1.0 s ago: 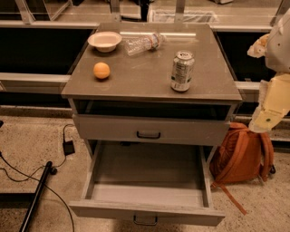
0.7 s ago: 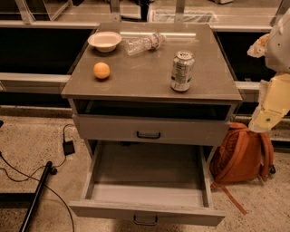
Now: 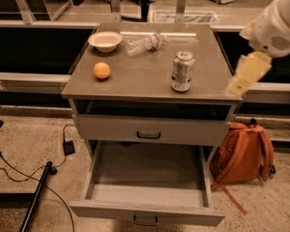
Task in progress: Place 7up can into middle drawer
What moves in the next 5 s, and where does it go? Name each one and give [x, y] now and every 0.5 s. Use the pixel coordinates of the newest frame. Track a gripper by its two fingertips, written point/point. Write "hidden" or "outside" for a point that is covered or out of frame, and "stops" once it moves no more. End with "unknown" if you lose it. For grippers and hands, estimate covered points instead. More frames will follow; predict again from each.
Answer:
silver-green 7up can: [182, 72] [182, 72] [182, 72] [181, 67] [178, 66] [178, 67] [181, 76] [181, 87] [178, 97] [195, 114] [209, 130]
yellow-fingered robot gripper: [229, 93]/[241, 34] [209, 88]/[229, 42] [188, 77]/[213, 40] [175, 70]/[191, 45] [169, 70]/[182, 49] [169, 72]/[181, 51] [174, 84]/[179, 59] [175, 98]/[176, 70] [172, 107]/[172, 79] [188, 123]/[189, 96] [202, 140]/[203, 116]

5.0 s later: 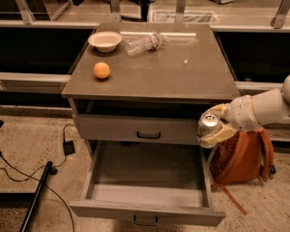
silver-green 7up can: [209, 130] [197, 144] [185, 158] [176, 167] [173, 167] [169, 170] [167, 175] [167, 179] [167, 180] [166, 182] [164, 186]
yellow-fingered robot gripper: [202, 140]/[203, 116] [190, 154]/[191, 130] [178, 167]/[180, 145] [170, 176]/[172, 154] [167, 177]/[169, 155] [164, 180]/[166, 159] [162, 186]/[164, 165] [161, 190]/[163, 169] [161, 190]/[163, 170] [160, 192]/[165, 166] [163, 203]/[171, 159]

